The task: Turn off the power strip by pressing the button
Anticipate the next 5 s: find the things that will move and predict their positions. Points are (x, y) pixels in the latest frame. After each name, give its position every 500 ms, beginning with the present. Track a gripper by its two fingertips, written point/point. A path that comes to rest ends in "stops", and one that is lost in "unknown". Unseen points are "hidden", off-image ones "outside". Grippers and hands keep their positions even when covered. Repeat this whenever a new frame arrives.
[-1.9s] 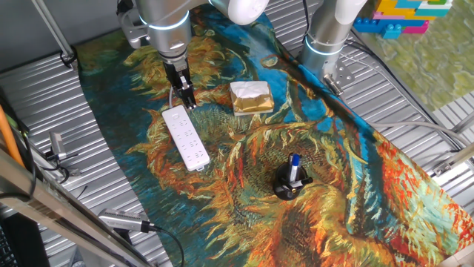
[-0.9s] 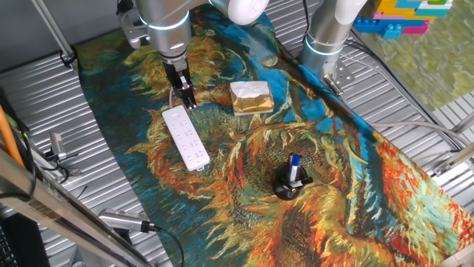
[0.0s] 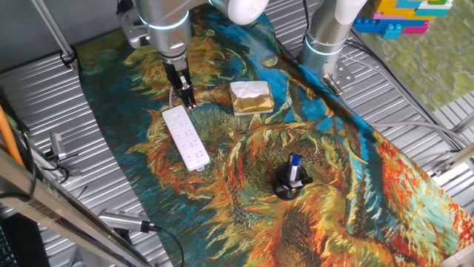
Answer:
gripper: (190, 108)/(176, 84) (187, 104)/(180, 92) (184, 100)/(183, 97) stops

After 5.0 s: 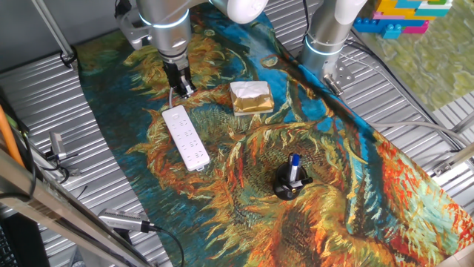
gripper: (184, 98)/(184, 98) (186, 96)/(186, 96) (183, 94)/(183, 94) (171, 97)/(171, 97) (170, 103)/(170, 103) (172, 108)/(172, 108) (174, 110)/(174, 110) (173, 112)/(173, 112) stops

